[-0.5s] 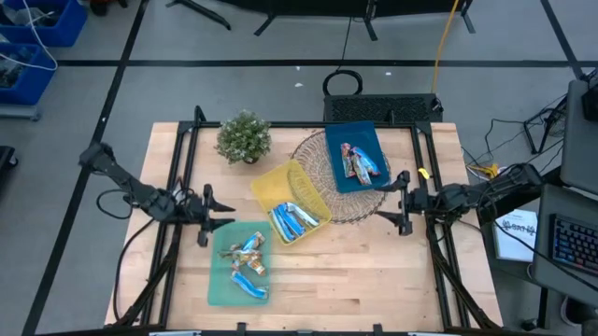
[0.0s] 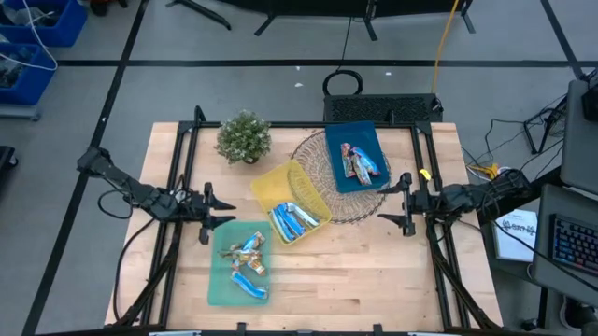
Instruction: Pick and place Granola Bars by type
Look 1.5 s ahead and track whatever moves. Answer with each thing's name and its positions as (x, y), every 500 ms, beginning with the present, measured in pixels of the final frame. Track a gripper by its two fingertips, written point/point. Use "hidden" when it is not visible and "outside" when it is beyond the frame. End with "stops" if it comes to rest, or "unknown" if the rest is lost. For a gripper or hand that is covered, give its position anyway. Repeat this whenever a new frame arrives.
robot's right gripper: (378, 213)/(377, 193) (382, 227)/(376, 207) (386, 233)/(379, 213) (382, 230)/(376, 209)

